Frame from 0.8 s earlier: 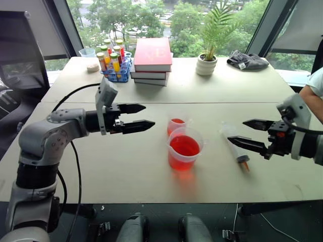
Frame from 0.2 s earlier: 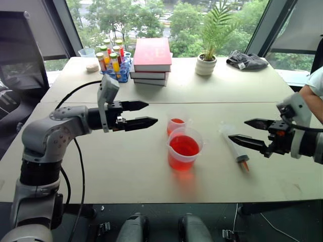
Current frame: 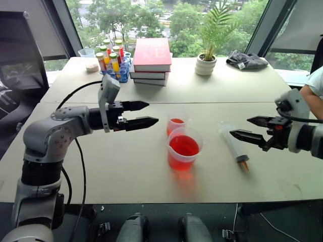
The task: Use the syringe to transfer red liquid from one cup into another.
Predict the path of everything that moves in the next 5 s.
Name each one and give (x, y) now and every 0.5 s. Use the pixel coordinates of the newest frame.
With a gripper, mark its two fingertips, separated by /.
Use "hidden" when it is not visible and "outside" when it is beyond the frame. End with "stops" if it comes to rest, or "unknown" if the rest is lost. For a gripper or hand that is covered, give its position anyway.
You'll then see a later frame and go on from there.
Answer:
clear syringe with orange tip: (235, 145) (235, 145) (235, 145) (233, 137) (205, 76) (190, 113) (186, 122) (186, 123) (188, 120) (190, 116) (188, 115)
left gripper: (149, 104)/(159, 119) (153, 105)/(163, 120) (153, 106)/(163, 122) (152, 105)/(163, 120) (158, 95)/(166, 111) (171, 90)/(177, 108) (185, 94)/(190, 116) (194, 100)/(196, 106) (199, 95)/(199, 98) (202, 89)/(202, 91) (190, 83)/(192, 94)
right gripper: (229, 132)/(246, 119) (225, 129)/(244, 122) (217, 144)/(234, 133) (219, 133)/(232, 125) (192, 71)/(212, 64) (178, 108)/(196, 103) (175, 119)/(192, 112) (175, 120)/(192, 114) (177, 118)/(194, 112) (179, 115)/(196, 110) (176, 115)/(193, 110)

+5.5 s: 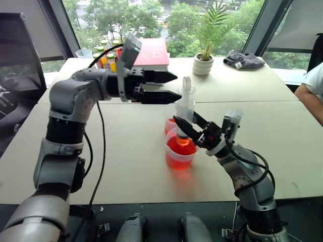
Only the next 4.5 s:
clear syringe with orange tip: (185, 114) (180, 97) (175, 86) (175, 90) (177, 91) (179, 92) (178, 94) (178, 93) (204, 91) (234, 105)
left gripper: (178, 77)/(182, 97) (162, 77)/(169, 94) (160, 67)/(169, 84) (172, 59)/(178, 72) (179, 63)/(182, 69) (184, 67)/(185, 70) (183, 71)/(184, 74) (173, 71)/(179, 81) (158, 81)/(167, 96) (151, 93)/(160, 107)
right gripper: (173, 116)/(190, 109) (169, 99)/(185, 93) (165, 87)/(180, 82) (165, 91)/(180, 85) (167, 92)/(182, 86) (169, 92)/(183, 86) (168, 92)/(183, 86) (168, 91)/(182, 84) (194, 88)/(208, 83) (222, 100)/(236, 96)

